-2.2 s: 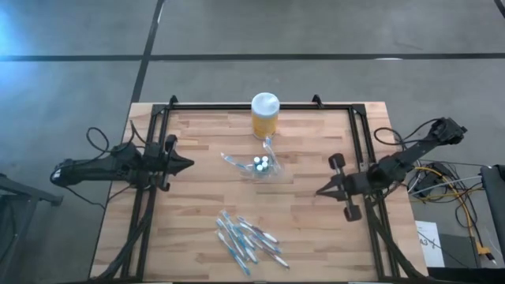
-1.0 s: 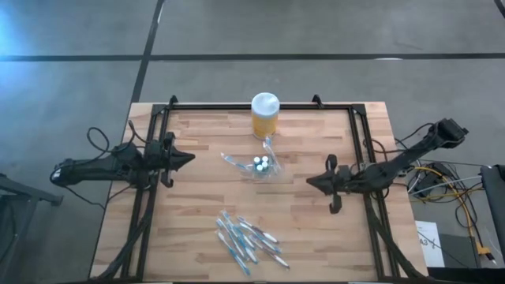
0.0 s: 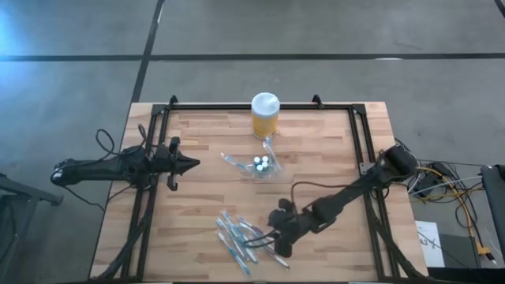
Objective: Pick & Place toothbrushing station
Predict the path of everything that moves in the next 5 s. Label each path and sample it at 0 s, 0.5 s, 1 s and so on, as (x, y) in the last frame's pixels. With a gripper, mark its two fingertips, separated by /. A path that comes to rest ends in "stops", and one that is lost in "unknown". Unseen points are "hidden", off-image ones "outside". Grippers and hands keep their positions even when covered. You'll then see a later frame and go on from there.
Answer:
purple and white toothbrush: (258, 230) (258, 230) (257, 232) (261, 211) (267, 188) (273, 181) (271, 186) (268, 191) (267, 192) stops
robot's left gripper: (200, 162)/(200, 162) (200, 164)/(200, 164) (200, 164)/(200, 164) (200, 164)/(200, 164) (200, 165)/(200, 165) (211, 171)/(208, 180) (226, 174)/(223, 187) stops
robot's right gripper: (266, 236)/(268, 226) (265, 239)/(267, 232) (267, 234)/(267, 234) (271, 216)/(271, 216) (284, 191)/(284, 191) (286, 179)/(286, 179) (268, 190)/(268, 190) (274, 204)/(275, 198) (276, 202)/(279, 194) (276, 205)/(279, 198) (278, 206)/(278, 205)

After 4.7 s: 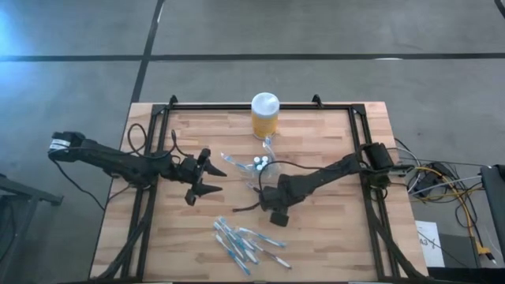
purple and white toothbrush: (267, 192) (261, 192) (254, 192) (247, 181) (243, 173) (242, 172) (241, 172) (233, 172) (213, 172) (211, 172) (209, 172)
robot's left gripper: (225, 173)/(221, 187) (225, 174)/(221, 187) (225, 173)/(221, 186) (226, 165)/(223, 179) (236, 162)/(233, 180) (247, 162)/(245, 179) (246, 171)/(246, 173) (237, 172)/(237, 173) (212, 171)/(212, 173) (207, 171)/(207, 172) (207, 170)/(207, 172)
robot's right gripper: (277, 206)/(278, 201) (278, 206)/(278, 206) (271, 200)/(272, 199) (254, 190)/(254, 189) (252, 179)/(252, 178) (252, 179)/(252, 178) (252, 179)/(252, 178) (253, 181)/(255, 173) (264, 187)/(265, 181) (296, 177)/(296, 177) (315, 165)/(315, 165)

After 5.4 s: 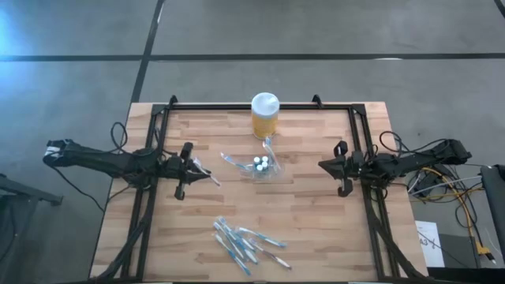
purple and white toothbrush: (207, 172) (220, 167) (233, 161) (240, 158) stops
robot's left gripper: (208, 171)/(208, 172) (216, 173)/(216, 174) (234, 159)/(235, 161) (247, 155)/(247, 156) (249, 160)/(249, 161) (246, 156)/(248, 162) (232, 150)/(233, 160) (207, 160)/(207, 161) (200, 165)/(200, 165) stops
robot's right gripper: (318, 164)/(318, 164) (315, 165)/(315, 165) (314, 165)/(314, 165) (313, 166)/(313, 166) (311, 167)/(311, 167) (312, 167)/(312, 167) (311, 167)/(311, 167) (312, 169)/(312, 169) (310, 171)/(310, 171) (293, 182)/(293, 182) (283, 197)/(283, 197)

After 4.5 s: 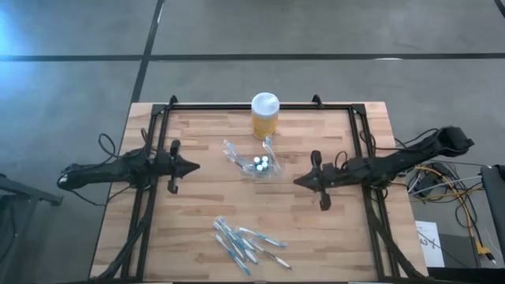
blue and white toothbrush: (261, 237) (261, 237) (261, 237) (261, 237) (261, 237) (263, 236) (264, 229) (261, 222) (276, 213) (299, 199) (314, 180)
robot's right gripper: (293, 182)/(293, 182) (283, 197)/(283, 197) (271, 208)/(271, 208) (266, 227)/(266, 226) (264, 235)/(265, 227) (262, 239)/(263, 231) (266, 227)/(267, 221) (265, 222)/(265, 221) (271, 215)/(271, 215) (290, 204)/(290, 204) (311, 180)/(310, 180)

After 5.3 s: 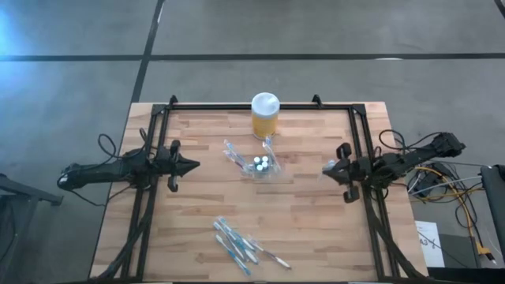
blue and white toothbrush: (326, 170) (330, 165) (330, 155) (324, 152) (302, 155) (281, 159) (273, 162) (270, 161) (269, 160) stops
robot's right gripper: (323, 171)/(322, 170) (329, 165)/(329, 164) (327, 154)/(327, 154) (321, 153)/(321, 152) (299, 156)/(299, 155) (277, 156)/(277, 155) (271, 161)/(272, 160) (271, 163)/(271, 163) (270, 163)/(273, 160) (284, 163)/(288, 156) (312, 166)/(312, 166)

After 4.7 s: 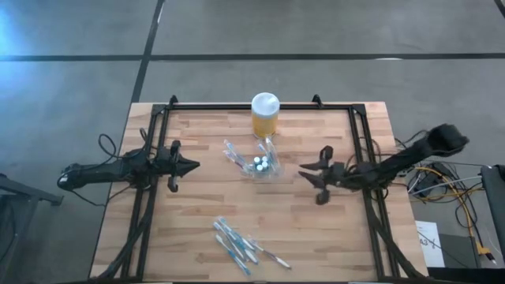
robot's left gripper: (199, 164)/(199, 165) (199, 164)/(199, 165) (199, 164)/(199, 165) (198, 170)/(198, 171) (202, 187)/(202, 187) (214, 202)/(214, 203) (229, 224)/(224, 233) (232, 229)/(226, 238) (234, 217)/(229, 227) (232, 221)/(228, 230) (229, 227)/(228, 228)
robot's right gripper: (298, 171)/(299, 166) (316, 179)/(316, 179) (320, 170)/(320, 170) (326, 166)/(326, 166) (323, 166)/(323, 166) (323, 166)/(323, 166) (319, 168)/(319, 168) stops

